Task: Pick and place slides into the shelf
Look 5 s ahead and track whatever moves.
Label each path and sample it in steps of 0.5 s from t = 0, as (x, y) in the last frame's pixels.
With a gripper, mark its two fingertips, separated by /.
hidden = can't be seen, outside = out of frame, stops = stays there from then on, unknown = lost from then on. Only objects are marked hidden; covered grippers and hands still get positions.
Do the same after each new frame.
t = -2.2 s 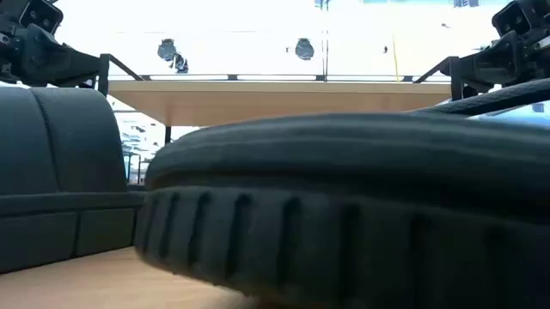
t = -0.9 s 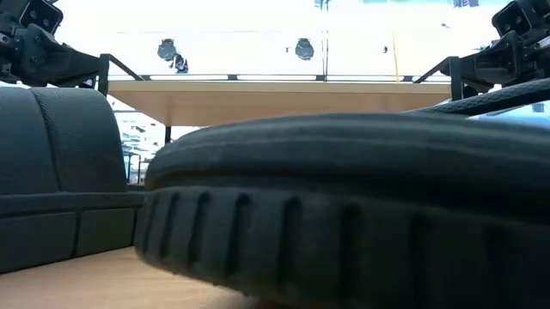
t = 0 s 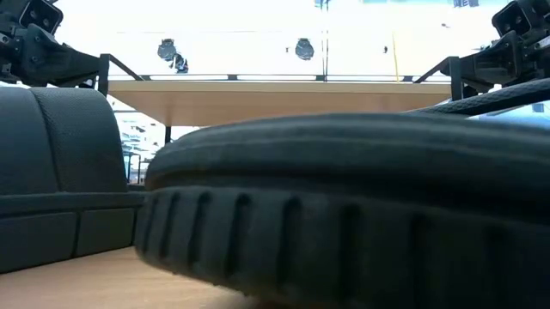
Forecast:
robot's left gripper: (105, 67)/(102, 65) (105, 67)/(102, 65) (105, 66)/(102, 64) (111, 23)/(108, 21) outside (97, 19)/(96, 17) (46, 69)/(44, 67) outside (10, 158)/outside outside outside

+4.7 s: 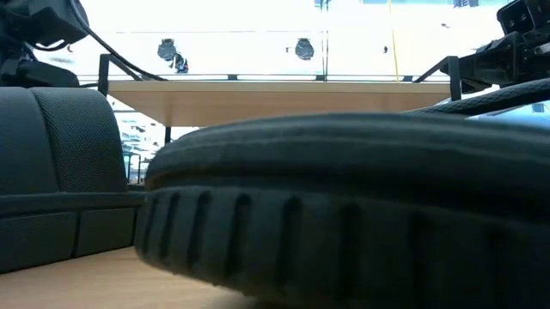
black shoe: hidden hidden hidden (24, 64) hidden hidden (194, 7) (200, 25) (208, 47) (205, 54) (209, 56)
robot's left gripper: outside outside outside outside outside outside outside (232, 1)/(232, 1) (245, 24)/(245, 24) (233, 45)/(233, 45) (243, 61)/(243, 60)

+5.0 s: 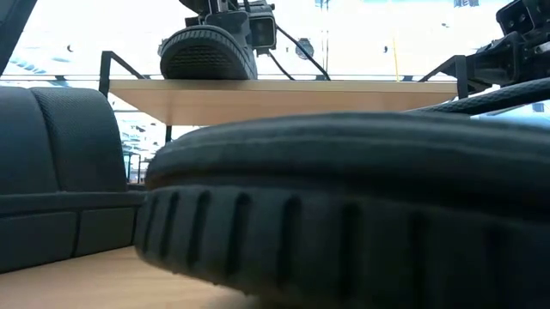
robot's left gripper: (243, 61)/(243, 60) (243, 81)/(240, 60) (248, 73)/(236, 22) (252, 85)/(240, 33) (252, 94)/(244, 49) (244, 96)/(233, 55) (235, 87)/(217, 49) (235, 51)/(215, 12) outside outside (147, 29)/(147, 29)

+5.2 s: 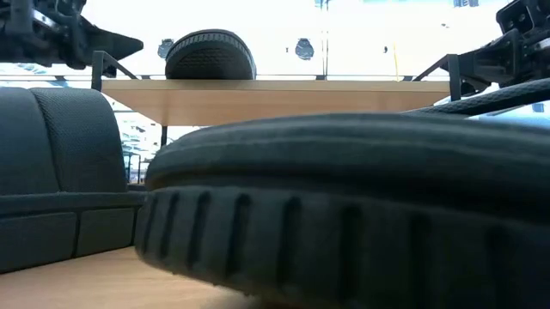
robot's left gripper: (140, 43)/(140, 43) (125, 39)/(125, 39) stops
robot's right gripper: (440, 65)/(440, 65) (439, 54)/(439, 54) (444, 27)/(441, 31) (476, 52)/(472, 62) (498, 93)/(494, 110) (515, 141)/(519, 158) (540, 157)/(544, 174) (542, 168)/(540, 185) (548, 181)/(547, 189) (539, 119)/(539, 120) outside

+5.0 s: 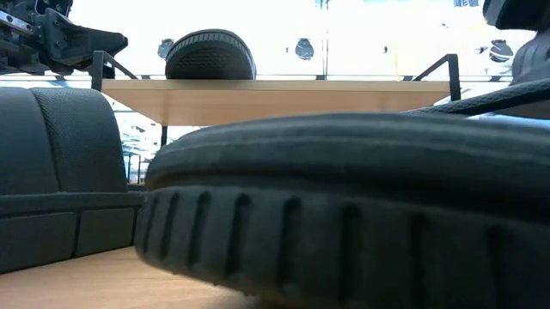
black shoe: (535, 84) (502, 29) hidden (356, 3) (351, 11) (341, 25) (340, 41) (346, 57) (344, 57) (341, 58) (338, 63)
robot's right gripper: outside outside outside outside outside outside (332, 24)/(332, 24) (348, 49)/(348, 50) (344, 60)/(344, 63) (334, 54)/(329, 75) (332, 44)/(324, 81)

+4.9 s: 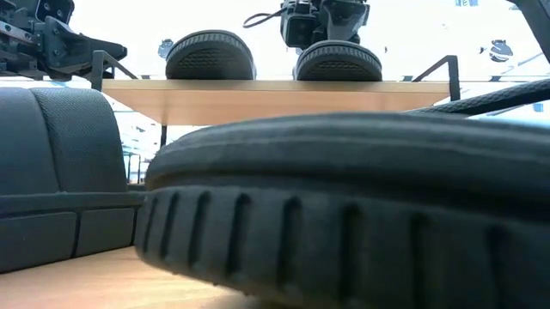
robot's right gripper: (332, 47)/(325, 81) (327, 46)/(320, 82) (330, 40)/(322, 74) (328, 51)/(320, 80) (333, 42)/(326, 74) (343, 6)/(334, 29) outside outside outside outside outside

